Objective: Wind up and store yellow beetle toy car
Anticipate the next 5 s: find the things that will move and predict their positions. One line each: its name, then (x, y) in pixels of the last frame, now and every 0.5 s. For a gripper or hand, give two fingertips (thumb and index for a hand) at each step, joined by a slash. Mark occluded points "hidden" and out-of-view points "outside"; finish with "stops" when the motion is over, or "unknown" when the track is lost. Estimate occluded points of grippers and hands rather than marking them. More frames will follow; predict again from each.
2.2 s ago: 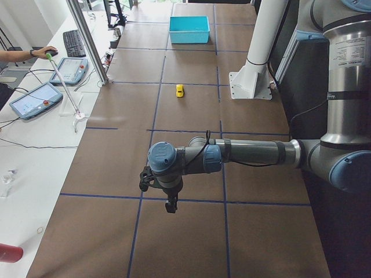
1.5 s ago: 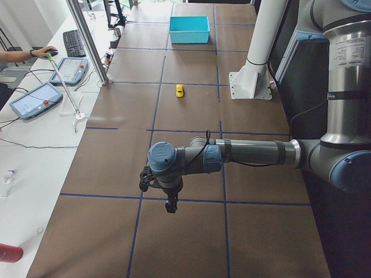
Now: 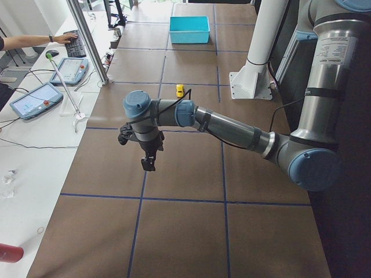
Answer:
black keyboard: (74, 43) (74, 43) (74, 43) (74, 43) (74, 43) (74, 43) (69, 44) (64, 44) (60, 45) stops
black computer mouse: (52, 53) (49, 55) (47, 57) (45, 60) (45, 62) stops
human hand: (70, 42)/(78, 37) (61, 50)/(69, 44) (52, 58)/(59, 51) (43, 65)/(50, 58) (55, 57)/(65, 50) (68, 49)/(81, 42) (64, 51)/(78, 43) (58, 54)/(72, 46) (52, 57)/(61, 50) (42, 68)/(51, 61) (42, 69)/(50, 61)
robot's left gripper: (154, 170)/(161, 152) (143, 141)/(155, 128) (149, 114)/(163, 106) (158, 99)/(174, 96) (164, 88)/(179, 87) (168, 86)/(182, 86) (170, 88)/(183, 87) (169, 89)/(182, 88) (171, 89)/(184, 89) stops

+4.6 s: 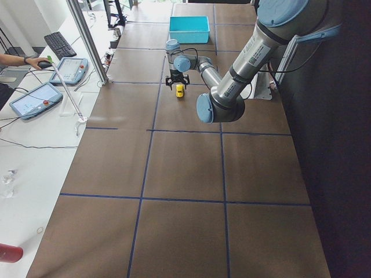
human hand: (41, 69)/(50, 62) (42, 69)/(50, 61) (43, 68)/(50, 61) (43, 68)/(50, 61) (28, 70)/(34, 64) (4, 73)/(7, 69) outside outside outside (4, 78)/(7, 75) (10, 79)/(14, 77)

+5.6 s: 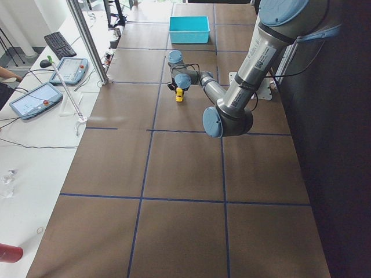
yellow beetle toy car: (179, 94) (178, 99) (178, 104) (179, 94) (182, 77) (185, 59) stops
robot's left gripper: (177, 93)/(183, 93) (177, 98)/(183, 98) (175, 104)/(182, 104) (172, 105)/(185, 105) (171, 103)/(184, 103) (172, 99)/(186, 96) (166, 101)/(180, 95) (158, 114)/(170, 104) (151, 138)/(161, 124) (154, 179)/(160, 159) (166, 201)/(172, 181)
robot's right gripper: (187, 0)/outside (187, 1)/outside (187, 1)/outside (188, 1)/outside (188, 1)/outside (188, 2)/outside (188, 2)/outside (188, 2)/outside (186, 1)/outside (181, 2)/outside (180, 14)/(174, 10)

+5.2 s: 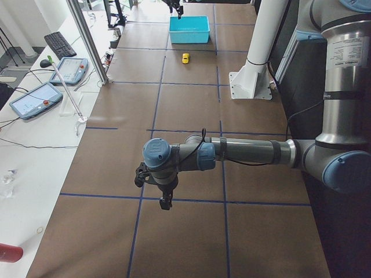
yellow beetle toy car: (185, 58) (185, 58) (185, 58) (185, 58) (185, 58) (185, 58) (185, 58) (185, 57) (184, 55) (184, 50) (186, 33)
robot's right gripper: (178, 19)/(170, 13) (181, 26)/(170, 21) (183, 35)/(172, 33) (184, 37)/(172, 35) (185, 44)/(174, 42) (186, 50)/(175, 49) (188, 54)/(177, 54) (190, 55)/(179, 56) (188, 56)/(182, 57) (185, 49)/(180, 49) (187, 30)/(182, 30)

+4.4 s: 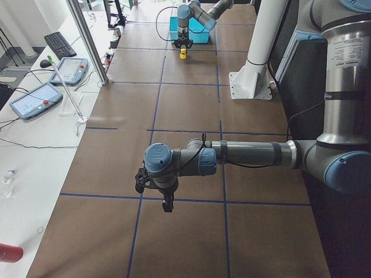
yellow beetle toy car: (183, 53) (186, 37) (188, 20) (191, 21) (193, 23) (193, 26) (193, 29) stops
robot's right gripper: (186, 52)/(180, 52) (187, 35)/(181, 35) (190, 19)/(185, 19) (194, 18)/(189, 18) (194, 22)/(189, 22) (195, 27)/(190, 27) (196, 29)/(188, 29) (195, 24)/(185, 24) (192, 12)/(183, 9) (190, 5)/(187, 1) outside

